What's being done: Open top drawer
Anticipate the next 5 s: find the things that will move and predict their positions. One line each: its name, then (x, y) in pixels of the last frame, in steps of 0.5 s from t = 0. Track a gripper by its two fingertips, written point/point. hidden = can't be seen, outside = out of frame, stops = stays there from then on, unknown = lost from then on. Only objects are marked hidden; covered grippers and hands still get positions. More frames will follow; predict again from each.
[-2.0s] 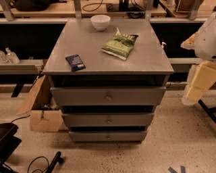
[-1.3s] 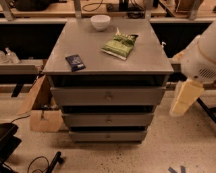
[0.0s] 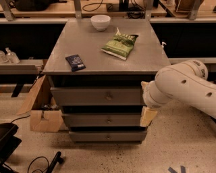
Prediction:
gray top drawer: (108, 91) (108, 91) (108, 91) (108, 91) (108, 91) (108, 91) (108, 91) (108, 94) (108, 96) (108, 98) (108, 99)
robot gripper with yellow fingers: (143, 125)/(142, 83) (140, 126)/(139, 86) (141, 123)/(139, 85) (141, 119)/(138, 82) (141, 117)/(137, 82) (139, 115)/(136, 84) (136, 110)/(135, 91) (137, 107)/(137, 99) (138, 105)/(137, 99) (138, 108)/(138, 102) (139, 111)/(138, 104)

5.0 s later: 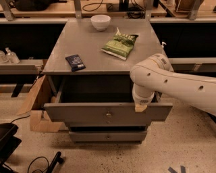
robot gripper with yellow fingers: (139, 111)/(138, 104) (140, 115)/(139, 109) (140, 117)/(139, 110) (140, 117)/(139, 111) (140, 117)/(139, 111) (140, 118)/(140, 112) (140, 119)/(140, 113) (141, 123)/(139, 107) (142, 128)/(139, 102) (141, 120)/(138, 93) (140, 112)/(136, 84)

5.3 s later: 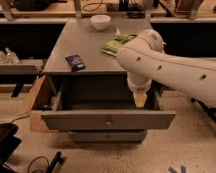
gray top drawer: (108, 103) (108, 103) (108, 103) (108, 103) (108, 104) (108, 104) (108, 106) (108, 110) (108, 113) (109, 119) (109, 124)
robot gripper with yellow fingers: (140, 106)/(136, 78) (140, 105)/(137, 86) (140, 104)/(139, 94) (140, 104)/(140, 100) (141, 106)/(140, 103) (141, 108)/(140, 105) (140, 113)/(140, 110) (139, 117)/(139, 114) (138, 126)/(138, 123) (137, 134)/(136, 131) (136, 144)/(135, 140)

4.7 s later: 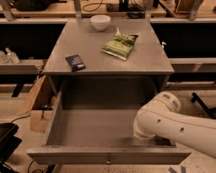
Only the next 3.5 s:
gray top drawer: (109, 121) (108, 125) stops
robot gripper with yellow fingers: (137, 137)/(136, 133) (135, 147)/(135, 144) (135, 149)/(134, 145) (148, 129)/(147, 126) (165, 111)/(164, 107) (178, 99)/(176, 95) (177, 99)/(175, 95) (178, 104)/(174, 93)

